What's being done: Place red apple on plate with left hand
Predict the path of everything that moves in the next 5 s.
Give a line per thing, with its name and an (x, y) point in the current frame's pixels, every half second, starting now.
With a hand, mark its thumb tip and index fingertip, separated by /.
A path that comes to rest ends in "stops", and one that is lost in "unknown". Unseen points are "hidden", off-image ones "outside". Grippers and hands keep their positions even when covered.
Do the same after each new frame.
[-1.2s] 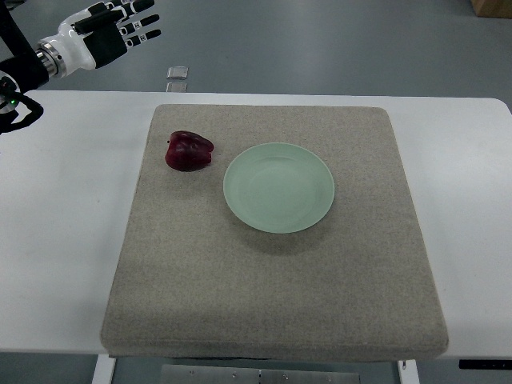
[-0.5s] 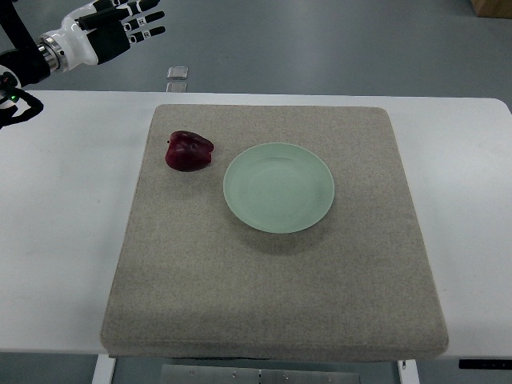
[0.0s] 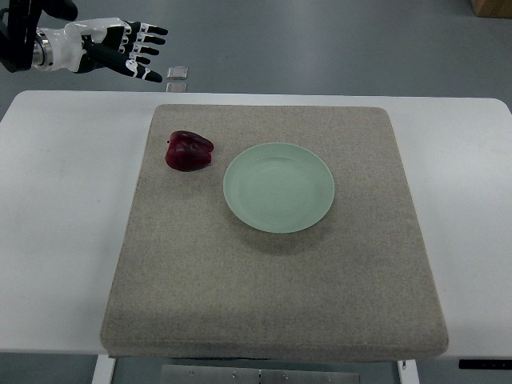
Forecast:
dark red apple: (189, 151) (189, 151) (189, 151) (189, 151) (188, 148) (208, 142) (254, 155) (272, 178) (269, 182) stops
black and white robot hand: (161, 79)/(167, 32) (161, 120)/(185, 72) (165, 159)/(203, 110) (176, 177)/(214, 132) (176, 173)/(211, 135) (199, 167)/(231, 135) (241, 181)/(278, 149) (257, 201)/(299, 170) (248, 190)/(296, 148) (230, 148)/(272, 87) (183, 71)/(202, 16)

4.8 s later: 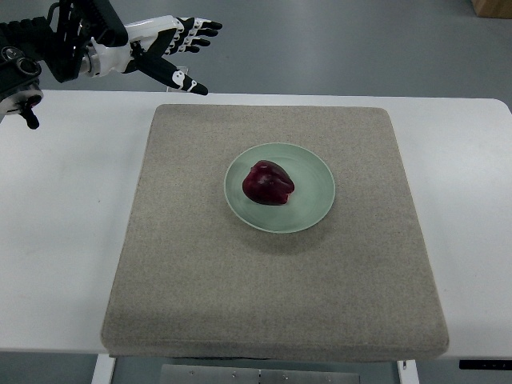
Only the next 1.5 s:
black and white robot hand: (206, 93)/(222, 26) (149, 38)/(172, 1) (116, 31)/(156, 3) (118, 36)/(161, 10)

